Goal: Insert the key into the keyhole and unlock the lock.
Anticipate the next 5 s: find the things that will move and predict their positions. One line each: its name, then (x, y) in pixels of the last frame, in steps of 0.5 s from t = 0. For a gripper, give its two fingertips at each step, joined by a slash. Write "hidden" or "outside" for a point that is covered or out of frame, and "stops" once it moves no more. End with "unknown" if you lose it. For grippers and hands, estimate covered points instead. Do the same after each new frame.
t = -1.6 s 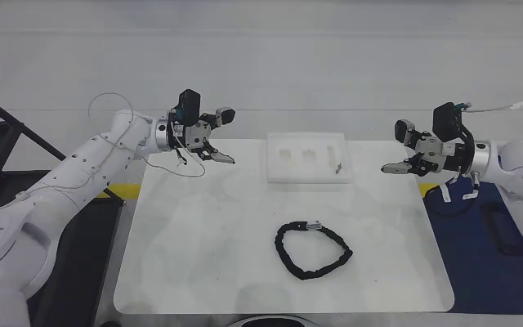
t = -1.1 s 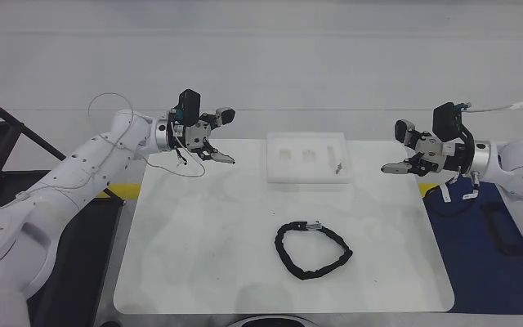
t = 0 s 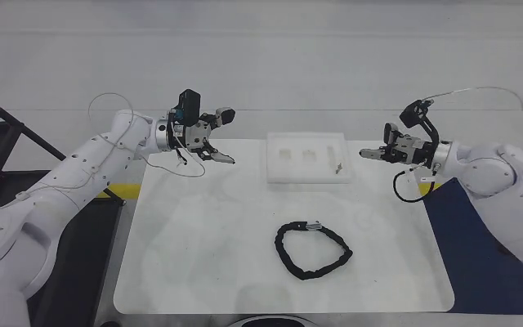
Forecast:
robot's right gripper: (360, 155)/(380, 132) (338, 158)/(367, 152) (328, 167)/(357, 164) (328, 167)/(357, 164) (320, 170)/(349, 165) (318, 167)/(348, 164) (318, 167)/(347, 166) (321, 166)/(345, 166) (327, 166)/(342, 166) (331, 168)/(341, 168) (335, 168)/(341, 168)

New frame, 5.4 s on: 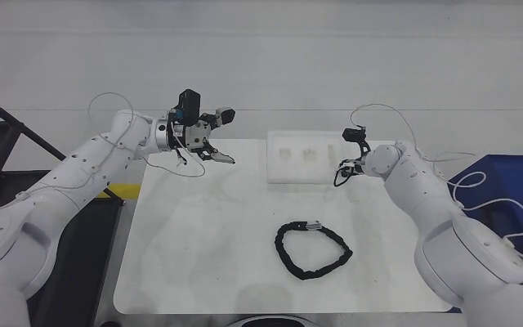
small silver key: (339, 168) (338, 165) (335, 161) (332, 152) (332, 149) (348, 149) (375, 150) stops
robot's left gripper: (235, 112)/(234, 165) (235, 112)/(234, 165) (235, 112)/(234, 165) (235, 112)/(234, 165) (235, 112)/(234, 165) (235, 112)/(234, 165) (235, 112)/(234, 165) (235, 112)/(234, 165) (243, 124)/(242, 174) (287, 166)/(284, 213) (295, 192)/(290, 236)
robot's right gripper: (338, 170)/(339, 170) (337, 164)/(338, 164) (335, 158)/(335, 158) (331, 151)/(332, 151) (330, 144)/(330, 144) (354, 148)/(355, 148) (378, 148)/(378, 148) stops

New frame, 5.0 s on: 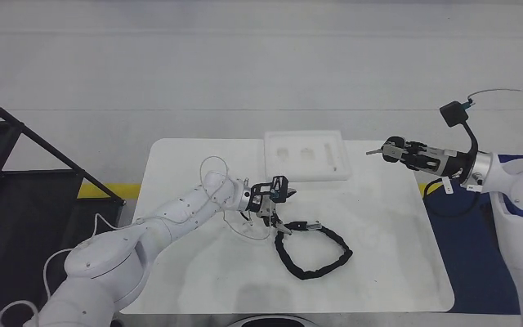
small silver key: (378, 151) (378, 151) (378, 151) (378, 151) (378, 151) (378, 151) (382, 154) (393, 161) (404, 168) (402, 165) (401, 162)
black chain lock: (313, 249) (313, 249) (313, 249) (313, 249) (313, 249) (313, 248) (316, 243) (323, 233) (329, 223) (339, 209) (349, 195)
robot's left gripper: (295, 192)/(290, 236) (296, 196)/(290, 240) (307, 199)/(305, 244) (309, 201)/(310, 244) (314, 212)/(314, 241) (315, 217)/(315, 236) (323, 216)/(323, 217) (332, 204)/(332, 206) (345, 206)/(345, 208) (368, 179)/(368, 181) (370, 172)/(370, 174)
robot's right gripper: (380, 148)/(380, 148) (380, 148)/(380, 148) (380, 148)/(380, 148) (380, 148)/(380, 148) (380, 148)/(380, 148) (380, 148)/(380, 148) (380, 148)/(380, 148) (377, 154)/(378, 154) (407, 165)/(407, 164) (403, 161)/(403, 161) (403, 157)/(403, 157)

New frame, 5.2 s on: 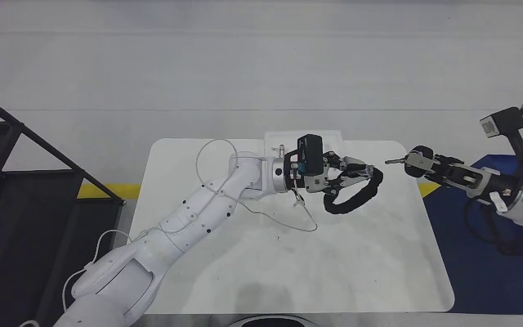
small silver key: (400, 161) (399, 164) (397, 166) (395, 169) (392, 170) (389, 173) (386, 171) (373, 170) (361, 176) (361, 187) (361, 190)
black chain lock: (353, 189) (354, 188) (356, 188) (357, 187) (357, 188) (357, 190) (351, 190) (336, 192) (323, 198) (322, 205) (321, 208)
robot's left gripper: (370, 172)/(370, 174) (364, 163)/(364, 165) (377, 170)/(378, 172) (379, 171)/(380, 172) (380, 172)/(380, 174) (383, 174)/(383, 176) (379, 172)/(379, 174) (358, 175)/(358, 177) (347, 180)/(347, 182) (346, 190)/(346, 191) (348, 195)/(348, 197)
robot's right gripper: (403, 157)/(403, 157) (398, 162)/(399, 162) (398, 167)/(398, 167) (397, 166)/(397, 166) (395, 166)/(395, 166) (391, 169)/(392, 169) (383, 172)/(396, 168) (385, 217)/(401, 174) (387, 222)/(395, 182) (364, 231)/(378, 173) (370, 225)/(379, 165)

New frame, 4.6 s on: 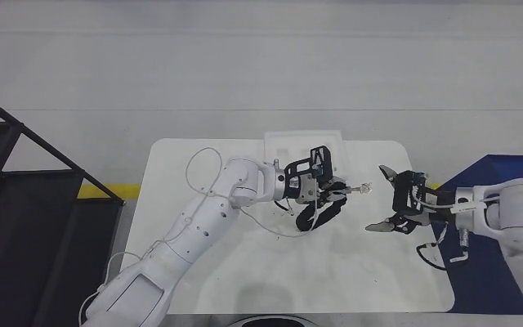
small silver key: (361, 189) (361, 190) (360, 191) (360, 193) (360, 197) (361, 196) (362, 191) (365, 178) (367, 165) (365, 159) (355, 158)
black chain lock: (322, 207) (321, 209) (320, 211) (320, 213) (321, 215) (323, 215) (325, 212) (331, 202) (338, 194) (340, 195) (341, 198)
robot's left gripper: (347, 191)/(347, 193) (348, 195)/(348, 196) (345, 194)/(345, 196) (343, 195)/(343, 197) (345, 195)/(345, 196) (351, 198)/(351, 200) (351, 197)/(352, 199) (349, 189)/(349, 191) (358, 179)/(358, 180) (361, 177)/(361, 179) (342, 164)/(343, 165)
robot's right gripper: (367, 233)/(376, 172) (368, 223)/(377, 166) (361, 202)/(367, 178) (358, 198)/(360, 186) (357, 197)/(357, 196) (355, 198)/(355, 197) (358, 187)/(358, 187) (373, 194)/(382, 168) (376, 211)/(388, 166) (355, 198)/(360, 179) (365, 186)/(365, 185)

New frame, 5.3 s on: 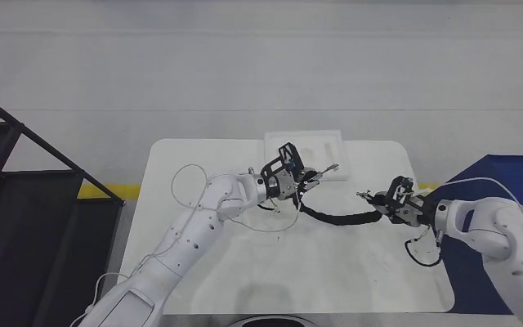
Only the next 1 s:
small silver key: (330, 168) (326, 204) (323, 204)
black chain lock: (337, 204) (333, 222) (329, 220)
robot's left gripper: (318, 177)/(319, 179) (313, 208)/(314, 210) (313, 181)/(323, 212)
robot's right gripper: (372, 204)/(373, 202) (357, 225)/(361, 212) (357, 229)/(366, 189)

